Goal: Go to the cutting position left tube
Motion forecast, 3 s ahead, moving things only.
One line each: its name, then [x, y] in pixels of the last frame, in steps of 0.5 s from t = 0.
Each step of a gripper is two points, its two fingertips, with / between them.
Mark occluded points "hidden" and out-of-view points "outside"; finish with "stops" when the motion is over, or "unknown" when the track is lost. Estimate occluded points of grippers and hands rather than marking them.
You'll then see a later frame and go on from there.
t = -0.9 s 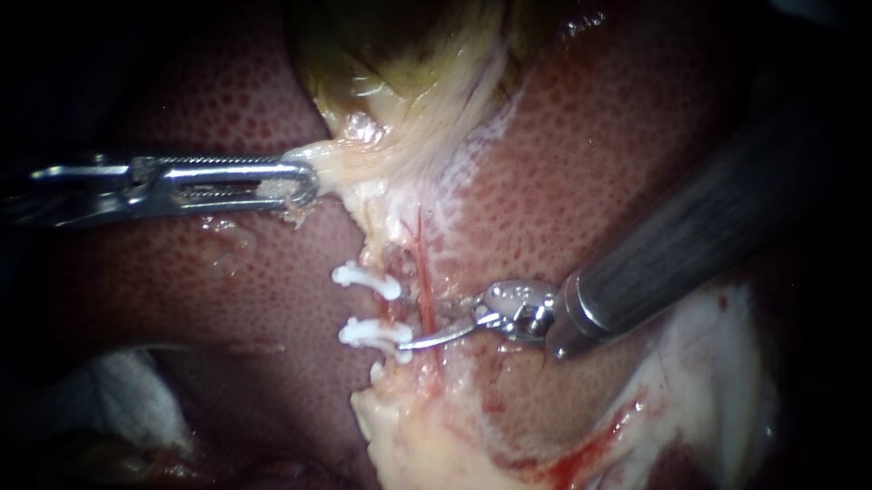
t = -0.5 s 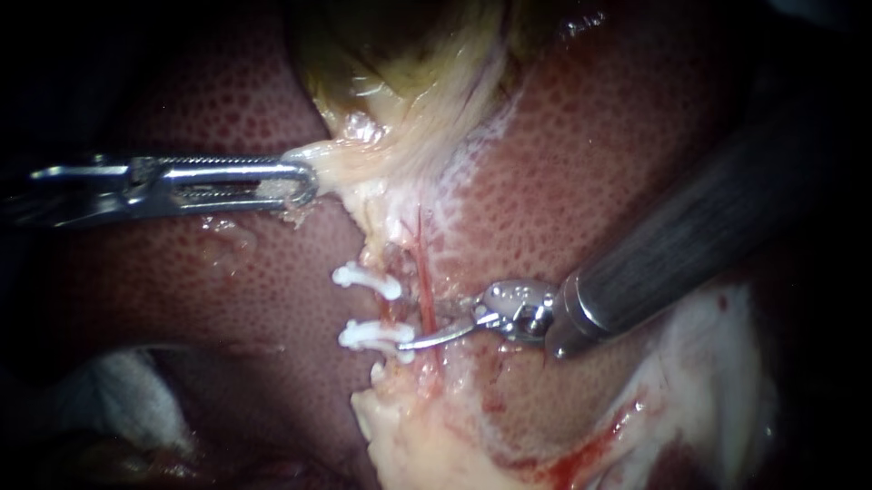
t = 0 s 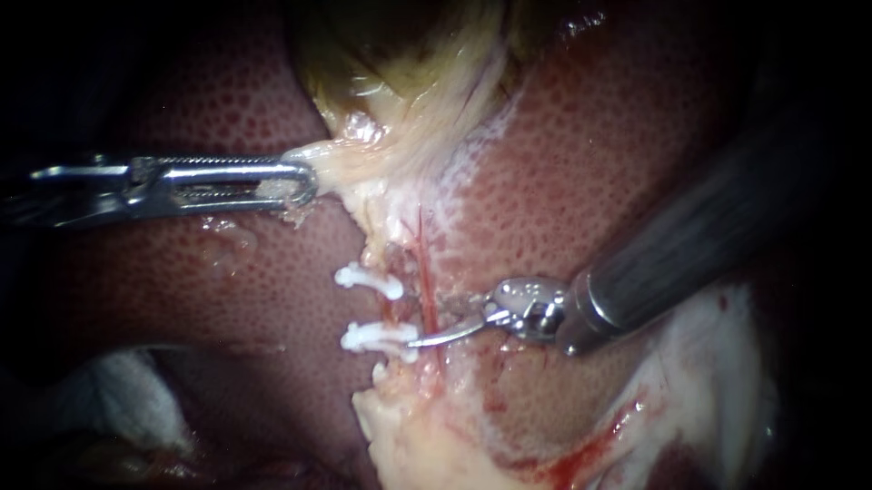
right gripper: [407, 344]/[411, 305] [465, 318]/[456, 266] [440, 337]/[438, 287] [375, 357]/[382, 314] [357, 352]/[361, 305] [338, 346]/[341, 297] [327, 343]/[328, 291]

